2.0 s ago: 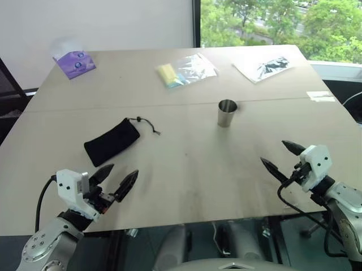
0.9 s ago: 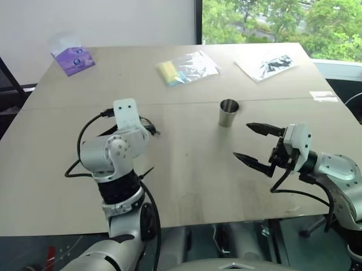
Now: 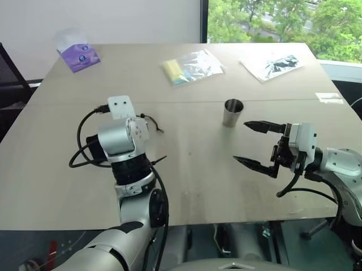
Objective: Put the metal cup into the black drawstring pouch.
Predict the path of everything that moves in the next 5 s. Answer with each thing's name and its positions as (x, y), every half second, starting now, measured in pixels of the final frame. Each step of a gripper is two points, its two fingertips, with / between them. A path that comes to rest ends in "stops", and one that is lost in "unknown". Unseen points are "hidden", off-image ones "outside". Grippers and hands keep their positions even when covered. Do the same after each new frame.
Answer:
black drawstring pouch: (113, 142) (113, 138) (152, 129) (145, 132) (145, 131) (143, 128) (138, 127) (143, 130) (163, 132) (163, 132) (169, 134)
metal cup: (228, 113) (228, 113) (228, 113) (228, 113) (228, 113) (228, 113) (230, 113) (234, 117) (232, 135) (217, 141) (192, 138)
left gripper: (128, 129)/(135, 133) (125, 127)/(132, 131) (145, 132)/(148, 141) (139, 133)/(145, 142) (150, 135)/(155, 144) (151, 128)/(155, 133) (149, 127)/(152, 131) (155, 128)/(157, 132) (173, 128)/(174, 131) (173, 128)/(174, 131) (179, 130)/(179, 133)
right gripper: (244, 123)/(233, 156) (245, 121)/(235, 154) (248, 124)/(234, 153) (239, 139)/(228, 170) (236, 136)/(224, 167) (229, 105)/(219, 131) (228, 107)/(225, 115) (230, 116)/(228, 120) (222, 137)/(219, 141) (208, 143)/(205, 146) (186, 139)/(183, 142)

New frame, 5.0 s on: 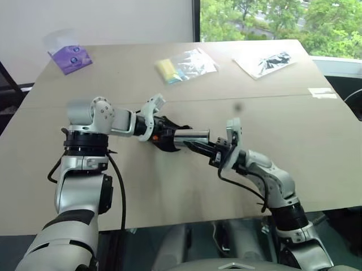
black drawstring pouch: (169, 134) (171, 133) (182, 119) (161, 133) (165, 133) (161, 135) (167, 130) (168, 122) (171, 112) (178, 105) (179, 112)
metal cup: (192, 138) (186, 150) (178, 143) (194, 147) (186, 133) (184, 136) (178, 145) hidden hidden hidden hidden
left gripper: (179, 130)/(179, 133) (184, 132)/(184, 135) (183, 133)/(183, 136) (167, 127)/(168, 130) (174, 125)/(174, 129) (173, 126)/(174, 129) (182, 125)/(183, 128) (189, 122)/(190, 125) (195, 114)/(195, 118) (198, 110)/(199, 113) (197, 112)/(198, 115)
right gripper: (186, 139)/(183, 142) (179, 151)/(176, 154) (168, 144)/(166, 147) (187, 149)/(184, 152) (179, 134)/(176, 137) (176, 137)/(174, 140) (168, 142)/(166, 146) (168, 128)/(165, 132) (171, 116)/(169, 120) (176, 111)/(174, 115) (180, 114)/(176, 123)

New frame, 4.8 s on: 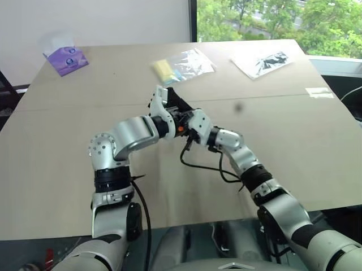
black drawstring pouch: (179, 107) (180, 120) (179, 126) (174, 126) (171, 128) (189, 122) (207, 115) (217, 112) (214, 111) (211, 113) (207, 116)
metal cup: hidden hidden (186, 129) (178, 128) (175, 129) hidden hidden hidden hidden hidden hidden
left gripper: (200, 111)/(201, 114) (193, 114)/(194, 117) (186, 112)/(187, 115) (174, 113)/(175, 116) (169, 119)/(170, 122) (180, 108)/(185, 113) (191, 97)/(201, 105) (209, 88)/(218, 96) (228, 84)/(230, 89) (221, 92)/(223, 96) (202, 107)/(205, 111)
right gripper: (177, 112)/(174, 117) (184, 116)/(179, 133) (196, 117)/(188, 141) (196, 118)/(184, 138) (196, 115)/(195, 117) (207, 93)/(206, 96) (218, 71)/(216, 75) (224, 56)/(222, 61) (223, 54)/(220, 59) (238, 47)/(236, 52) (266, 45)/(262, 51)

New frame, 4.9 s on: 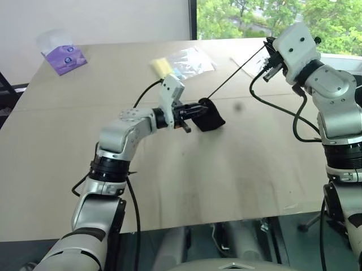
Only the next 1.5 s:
black drawstring pouch: (208, 115) (206, 121) (205, 127) (204, 131)
left gripper: (206, 106)/(208, 108) (182, 115)/(191, 121) (157, 124)/(173, 133) (133, 139)/(153, 148)
right gripper: (266, 38)/(264, 42) (265, 75)/(257, 85) (263, 112)/(250, 128) (272, 137)/(254, 156)

